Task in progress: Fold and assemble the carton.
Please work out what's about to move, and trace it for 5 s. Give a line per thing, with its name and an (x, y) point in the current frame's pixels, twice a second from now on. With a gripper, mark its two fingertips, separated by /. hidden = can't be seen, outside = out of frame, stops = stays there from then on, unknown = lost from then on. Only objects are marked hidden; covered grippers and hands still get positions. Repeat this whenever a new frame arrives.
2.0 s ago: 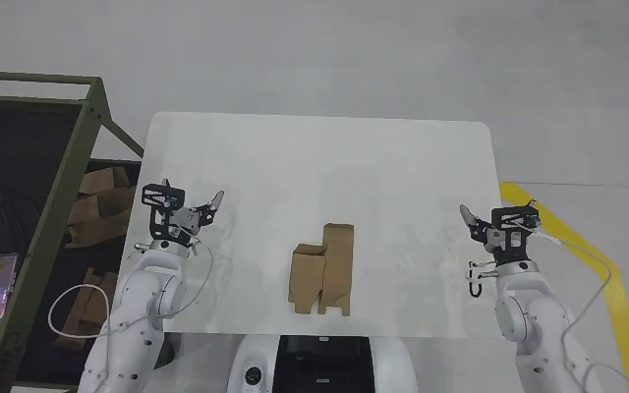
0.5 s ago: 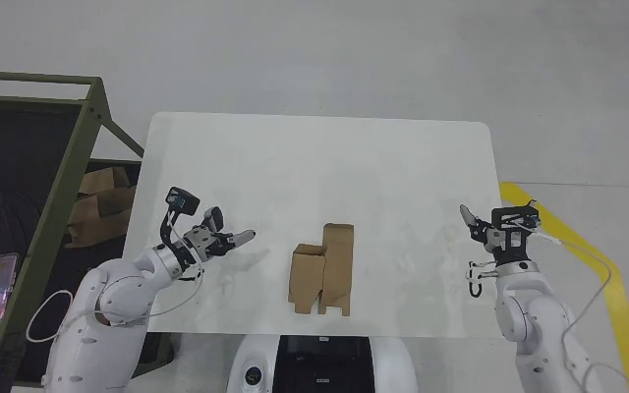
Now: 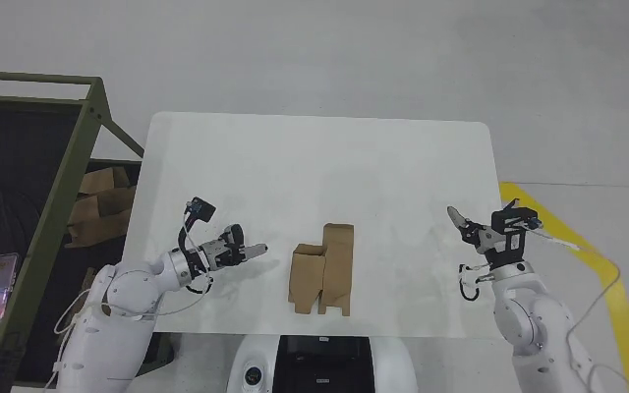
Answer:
brown cardboard carton: (323, 269) (323, 269) (323, 269) (323, 269) (323, 269) (325, 270) (324, 262) (315, 251) (303, 245) (300, 242) (307, 243)
left gripper: (266, 248)/(239, 227) (286, 271)/(262, 255) (288, 272)/(264, 257) (299, 270)/(279, 259) (306, 270)/(290, 263) (305, 271)/(296, 265) (300, 265)/(295, 259) (290, 257)/(284, 252) (275, 254)/(269, 248) (270, 253)/(264, 247) (277, 253)/(270, 247)
right gripper: (448, 207)/(517, 199) (443, 193)/(505, 190) (442, 193)/(504, 190) (442, 193)/(504, 190) (442, 193)/(504, 190) (442, 193)/(504, 190) (434, 197)/(493, 190) (413, 208)/(464, 192) (387, 223)/(426, 197) (373, 232)/(406, 202) (367, 244)/(389, 211)

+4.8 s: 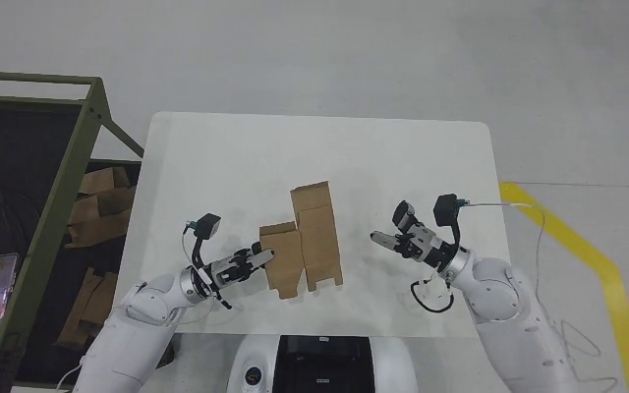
brown cardboard carton: (303, 242) (313, 245) (316, 245) (316, 246) (317, 246) (318, 247) (319, 247) (316, 253) (312, 257) (302, 265) (297, 268)
left gripper: (273, 253)/(266, 247) (282, 254)/(275, 249) (284, 255)/(276, 249) (285, 256)/(277, 249) (286, 256)/(278, 249) (287, 256)/(279, 250) (272, 259)/(273, 240) (254, 254)/(265, 226) (249, 248)/(264, 221) (251, 241)/(267, 213) (269, 232)/(279, 209)
right gripper: (371, 235)/(402, 203) (363, 257)/(371, 223) (351, 267)/(349, 236) (345, 265)/(345, 245) (338, 264)/(341, 254) (336, 259)/(340, 255) (337, 258)/(341, 255) (334, 264)/(337, 259) (330, 267)/(334, 261) (323, 275)/(327, 268) (317, 276)/(321, 269)

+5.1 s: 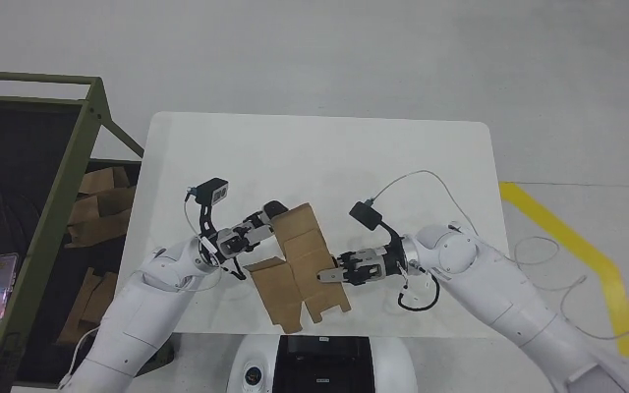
brown cardboard carton: (297, 268) (299, 266) (300, 270) (300, 269) (296, 258) (285, 234) (281, 219) (277, 204) (281, 200) stops
left gripper: (273, 231)/(282, 208) (289, 230)/(286, 215) (294, 235)/(288, 227) (294, 234)/(288, 229) (286, 224)/(281, 220) (264, 199)/(258, 198) (255, 186)/(251, 189) (246, 173)/(244, 179) (248, 169)/(247, 175) stops
right gripper: (316, 276)/(320, 269) (318, 274)/(322, 268) (318, 278)/(322, 271) (319, 279)/(322, 271) (325, 278)/(324, 262) (348, 278)/(338, 248) (344, 281)/(334, 249) (340, 283)/(329, 250) (324, 275)/(316, 251) (318, 268)/(314, 250) (315, 261)/(315, 248)

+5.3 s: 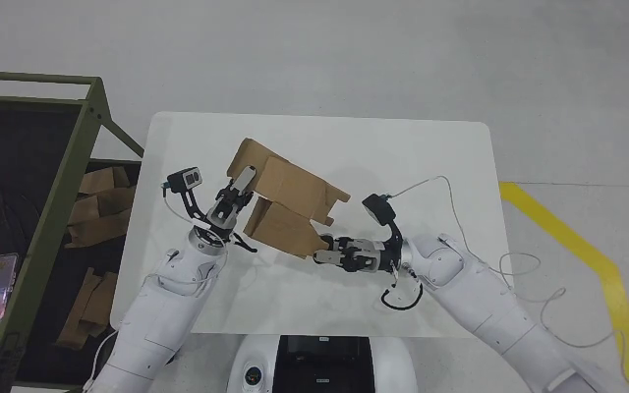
brown cardboard carton: (286, 198) (288, 199) (289, 201) (291, 200) (296, 198) (302, 196) (305, 196) (311, 196) (332, 204) (335, 223) (335, 239)
left gripper: (254, 167)/(252, 174) (254, 168)/(252, 175) (255, 170)/(253, 176) (255, 173)/(254, 178) (258, 174)/(256, 180) (261, 176)/(259, 182) (263, 178)/(261, 184) (263, 180)/(269, 189) (238, 178)/(261, 180) (225, 190)/(257, 183) (227, 212)/(265, 207)
right gripper: (313, 256)/(316, 247) (310, 254)/(313, 247) (313, 249)/(316, 244) (321, 242)/(324, 240) (333, 236)/(336, 234) (343, 229)/(346, 227) (349, 225)/(352, 224) (351, 227)/(354, 225) (353, 232)/(356, 230) (352, 245)/(355, 242) (355, 255)/(357, 253)

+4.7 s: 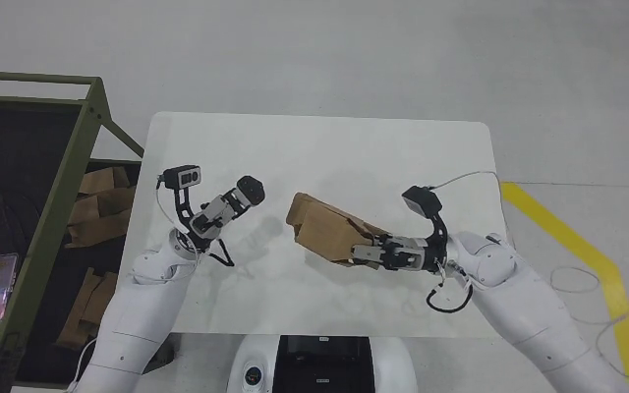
brown cardboard carton: (334, 231) (336, 245) (340, 249) (338, 250) (338, 251) (338, 252) (336, 252) (334, 252) (336, 246) (331, 258) (327, 261)
left gripper: (222, 196)/(257, 186) (231, 223)/(270, 221) (241, 238)/(275, 234) (257, 243)/(286, 240) (260, 240)/(292, 237) (263, 237)/(298, 234) (263, 240)/(298, 238) (261, 245)/(298, 244) (265, 251)/(300, 250) (274, 262)/(308, 260) (280, 266)/(308, 264)
right gripper: (351, 251)/(354, 248) (358, 258)/(360, 256) (360, 262)/(362, 259) (355, 263)/(358, 260) (353, 266)/(356, 263) (351, 268)/(354, 265) (353, 261)/(356, 259) (355, 252)/(358, 251) (355, 251)/(358, 250) (351, 260)/(354, 258) (345, 267)/(348, 264)

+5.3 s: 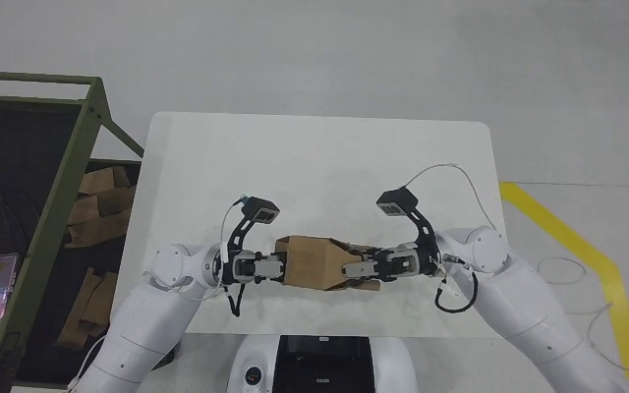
brown cardboard carton: (324, 263) (322, 267) (318, 266) (313, 264) (311, 262) (309, 261) (307, 261) (307, 260) (305, 260) (302, 258) (301, 256)
left gripper: (283, 268)/(309, 266) (305, 270)/(308, 269) (309, 267)/(309, 268) (310, 266)/(309, 267) (311, 265)/(310, 266) (311, 265)/(309, 266) (311, 264)/(309, 265) (310, 264)/(309, 265) (309, 264)/(308, 265) (307, 261)/(306, 263) (307, 258)/(305, 260)
right gripper: (342, 270)/(345, 267) (341, 273)/(344, 270) (341, 273)/(344, 270) (347, 271)/(345, 268) (358, 270)/(345, 264) (351, 272)/(337, 262) (338, 276)/(327, 262) (317, 277)/(315, 260) (304, 277)/(307, 258) (311, 273)/(316, 252) (324, 269)/(329, 246)

